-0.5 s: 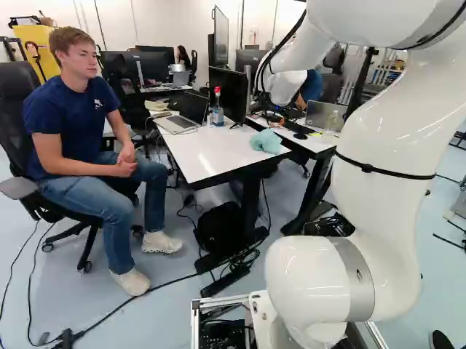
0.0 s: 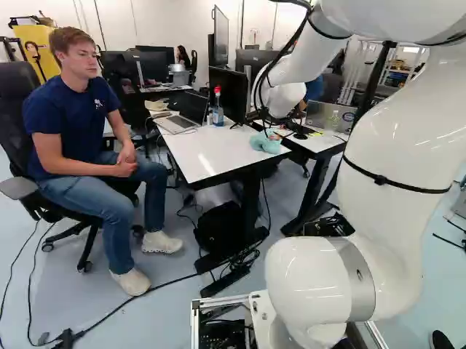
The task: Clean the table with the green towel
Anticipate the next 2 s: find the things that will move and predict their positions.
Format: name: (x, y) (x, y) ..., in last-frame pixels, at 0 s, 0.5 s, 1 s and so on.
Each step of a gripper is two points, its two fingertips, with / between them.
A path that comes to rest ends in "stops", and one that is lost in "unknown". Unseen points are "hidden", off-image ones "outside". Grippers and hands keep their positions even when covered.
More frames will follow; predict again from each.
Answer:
robot's right gripper: (251, 124)/(278, 128) (248, 133)/(276, 136) (245, 144)/(274, 145) (242, 152)/(273, 152) (241, 158)/(272, 156)

